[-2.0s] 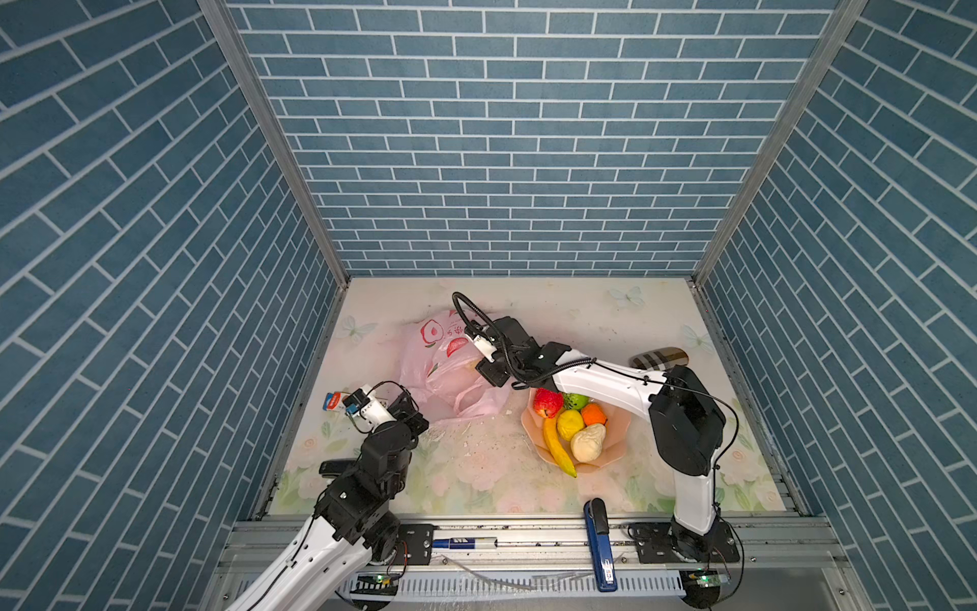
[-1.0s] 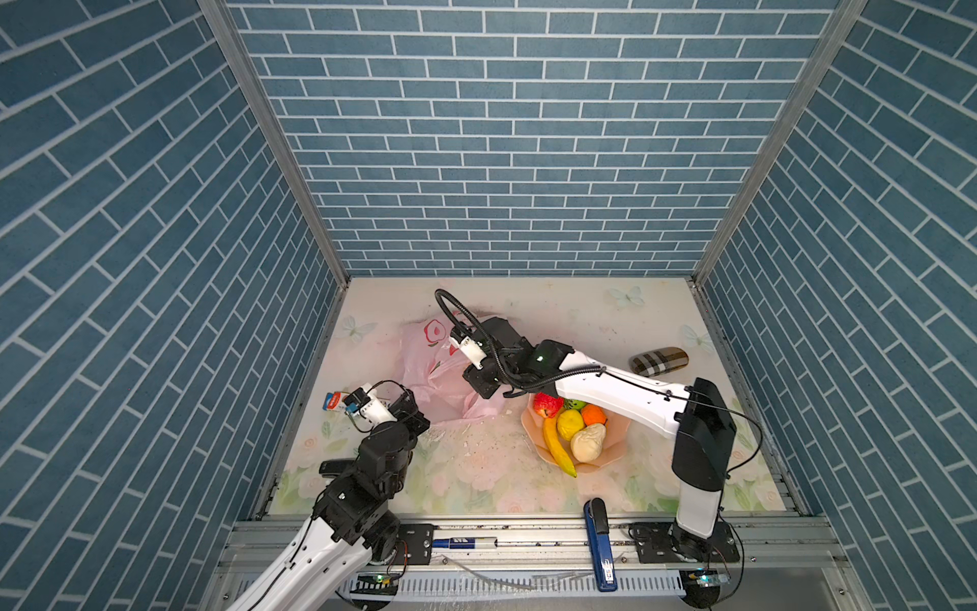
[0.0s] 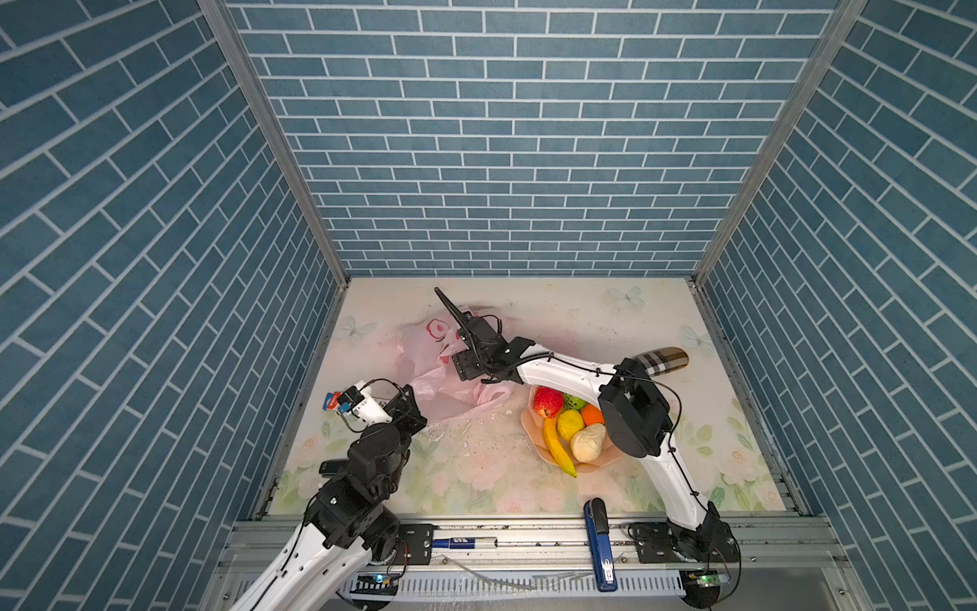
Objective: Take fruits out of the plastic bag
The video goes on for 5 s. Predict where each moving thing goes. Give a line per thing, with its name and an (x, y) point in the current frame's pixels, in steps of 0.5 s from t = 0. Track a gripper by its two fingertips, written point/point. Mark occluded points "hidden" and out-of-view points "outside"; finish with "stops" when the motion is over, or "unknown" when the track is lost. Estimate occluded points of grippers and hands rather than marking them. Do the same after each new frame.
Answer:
pink plastic bag: (455, 367) (453, 364) (452, 359) (449, 358) (448, 356) (447, 356) (453, 357) (453, 351) (451, 343) (458, 336) (461, 331)
beige round fruit: hidden hidden hidden hidden hidden hidden hidden hidden (483, 373) (541, 375) (588, 384)
robot's left gripper: (410, 387)/(410, 387) (413, 390)/(413, 390) (419, 392)/(419, 392) (423, 394)/(423, 394) (422, 396)/(423, 396) (422, 397)/(423, 396) (423, 395)/(423, 394) (420, 388)/(421, 387) (424, 380)/(424, 380) (436, 365)/(436, 365) (438, 359)/(439, 359)
robot's right gripper: (456, 363)/(481, 352) (457, 353)/(485, 344) (457, 344)/(484, 337) (454, 339)/(482, 335) (451, 338)/(477, 335) (454, 339)/(474, 337) (458, 348)/(478, 346) (447, 366)/(466, 361) (469, 387)/(489, 380) (529, 385)/(551, 380) (587, 386)/(610, 388)

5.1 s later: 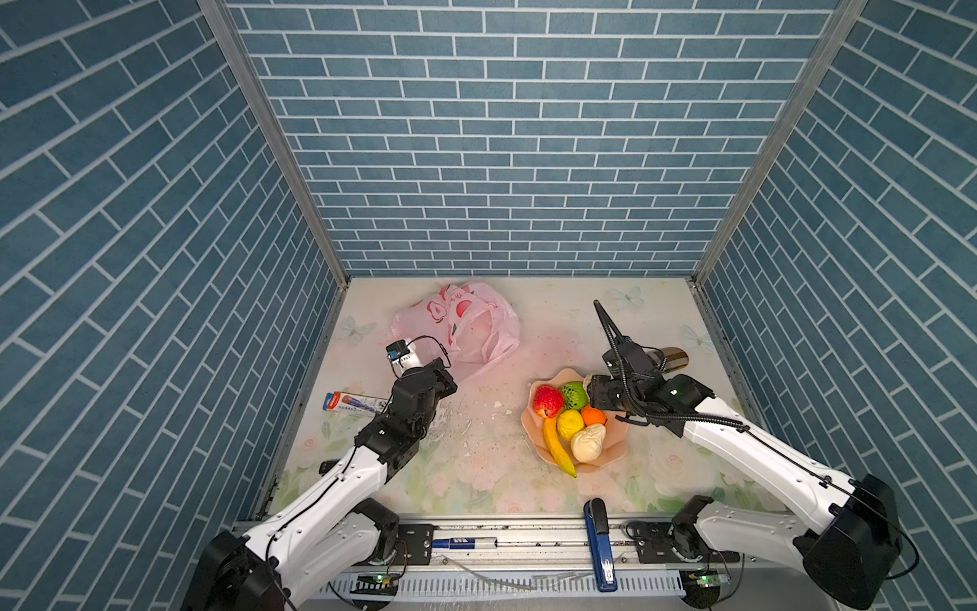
pink plastic bag: (461, 330) (461, 330) (461, 330) (461, 330) (461, 330) (466, 318) (472, 310) stops
robot's left gripper: (440, 359)/(440, 359) (441, 359)/(441, 359) (441, 359)/(441, 359) (441, 359)/(441, 359) (446, 359)/(447, 359) (461, 343)/(461, 343) (465, 327)/(479, 321) (438, 329)/(473, 318) (391, 358)/(433, 346) (355, 369)/(397, 356) (358, 364)/(397, 355)
robot's right gripper: (590, 389)/(613, 391) (589, 393)/(612, 396) (594, 394)/(616, 397) (594, 395)/(620, 399) (594, 396)/(626, 401) (602, 388)/(636, 393) (605, 378)/(639, 385) (619, 362)/(653, 371) (646, 366)/(685, 379) (673, 369)/(713, 384) (672, 362)/(711, 376)

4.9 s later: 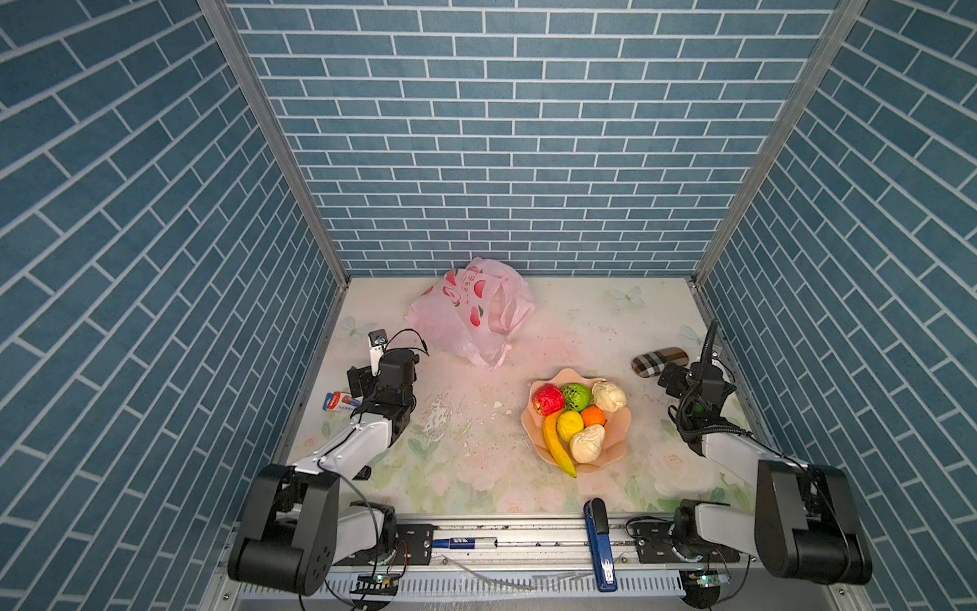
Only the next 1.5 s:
robot's left gripper: (355, 367)/(394, 356) (367, 367)/(405, 362) (375, 363)/(413, 360) (373, 360)/(412, 357)
robot's right gripper: (673, 364)/(713, 378) (665, 363)/(702, 374) (656, 361)/(693, 369) (652, 360)/(689, 367)

